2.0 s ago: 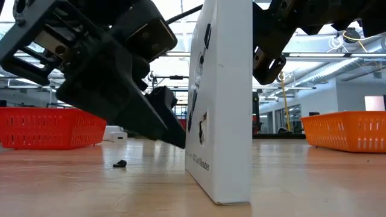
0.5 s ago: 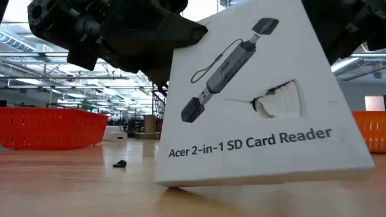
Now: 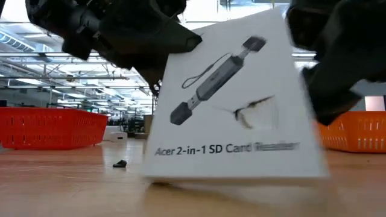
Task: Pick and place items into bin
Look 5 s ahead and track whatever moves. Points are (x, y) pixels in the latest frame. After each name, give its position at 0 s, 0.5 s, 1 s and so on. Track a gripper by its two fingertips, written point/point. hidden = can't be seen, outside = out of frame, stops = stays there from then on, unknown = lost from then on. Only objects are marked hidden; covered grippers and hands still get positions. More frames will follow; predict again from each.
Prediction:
white SD card reader box: (232, 101) (233, 60) (235, 46) (240, 50) (274, 31) (317, 52) (350, 87) (347, 95) (349, 108) (350, 111) hidden
robot's left gripper: (199, 54)/(194, 45) (204, 20)/(201, 12) (207, 17)/(206, 10) (210, 22)/(208, 13) (210, 26)/(207, 10) (208, 14)/outside (208, 15)/outside (208, 15)/outside (208, 15)/outside (205, 27)/(201, 10) (197, 38)/(193, 19)
robot's right gripper: (296, 80)/(285, 103) (270, 46)/(262, 67) (240, 32)/(235, 63) (238, 46)/(237, 50) (280, 25)/(279, 29) (319, 43)/(319, 46) (351, 76)/(353, 79) (346, 77)/(350, 81) (347, 87)/(356, 98) (363, 68)/(368, 80) outside

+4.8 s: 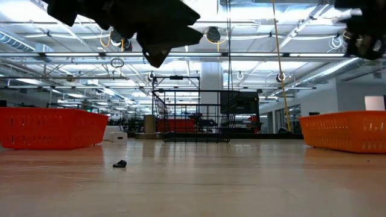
grey bundled cable: hidden hidden hidden hidden hidden hidden hidden hidden (41, 29) (68, 57) (78, 86)
robot's left gripper: (200, 35)/(196, 18) (187, 23)/outside (153, 3)/outside (37, 30)/outside outside outside outside outside (91, 6)/(90, 2) (116, 30)/(117, 29) (110, 65)/(112, 64)
robot's right gripper: outside/(330, 19) outside outside (232, 5)/(222, 24) (233, 27)/(225, 43) (236, 33)/(227, 49) (236, 33)/(227, 49) (236, 33)/(227, 49) (236, 33)/(228, 50) (247, 26)/(236, 45) (248, 26)/(237, 44)

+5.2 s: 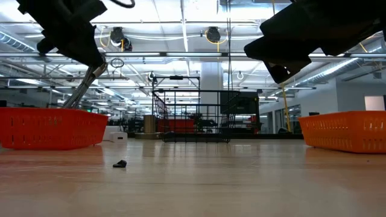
grey bundled cable: (78, 94) (68, 102) hidden hidden hidden hidden hidden hidden hidden hidden hidden
teal bundled cable: hidden hidden hidden hidden hidden hidden hidden hidden hidden (42, 21) (67, 53)
robot's left gripper: (104, 70)/(106, 69) (90, 79)/(92, 78) (81, 82)/(91, 77) (50, 41)/(27, 12) outside outside outside outside outside (96, 15)/(96, 14) (110, 43)/(110, 43)
robot's right gripper: (249, 24)/(238, 43) (251, 22)/(239, 42) (251, 23)/(239, 42) (251, 25)/(239, 44) (250, 29)/(238, 47) (247, 33)/(237, 50) (247, 33)/(237, 50) (250, 19)/(239, 37) outside outside outside/(331, 2)

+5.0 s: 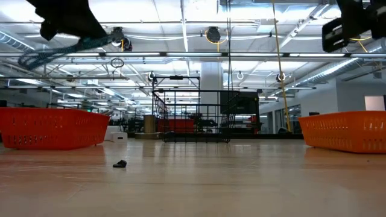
teal bundled cable: (66, 51) (72, 91) (76, 117) stops
robot's left gripper: (110, 41)/(110, 40) (104, 78)/(104, 78) (94, 92)/(103, 90) (100, 84)/(112, 82) (108, 91)/(115, 89) (109, 113)/(111, 114) (112, 126)/(113, 128) (108, 120)/(109, 122) (107, 121)/(106, 122) (103, 134)/(101, 136) (98, 134)/(97, 135)
robot's right gripper: outside (324, 20)/(312, 31) stops

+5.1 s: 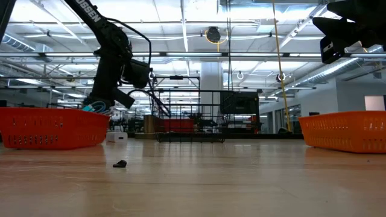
large white charger block: hidden (101, 109) (151, 68) (175, 82) (180, 103) (191, 121) (201, 131) (204, 133) stops
robot's left gripper: (92, 131)/(90, 133) (100, 112)/(99, 113) (149, 70)/(150, 69) (175, 84)/(178, 84) (182, 110)/(185, 108) (183, 109)/(188, 106) (182, 96)/(186, 93) (141, 83)/(143, 81) (119, 101)/(120, 99) (110, 127)/(114, 125) (115, 129)/(121, 125)

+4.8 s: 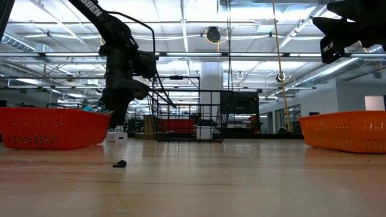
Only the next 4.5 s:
large white charger block: (204, 133) (207, 133) (207, 133) (207, 133) (207, 133) (208, 133) (210, 133) stops
small white USB charger: (117, 137) (117, 137) (118, 133) (121, 131) (132, 134) (134, 134) (134, 134) (134, 134) (130, 130) (127, 126)
black wire basket: (189, 116) (193, 116) (194, 116) (194, 116) (194, 116) (196, 116) (199, 116) (202, 116) stops
robot's left gripper: (113, 129)/(119, 126) (117, 130)/(123, 128) (110, 139)/(116, 139) (113, 141)/(117, 141) (114, 141)/(115, 141) (110, 140)/(111, 141) (125, 135)/(124, 137) (136, 133)/(136, 134) (137, 135)/(137, 135) (128, 139)/(128, 139)

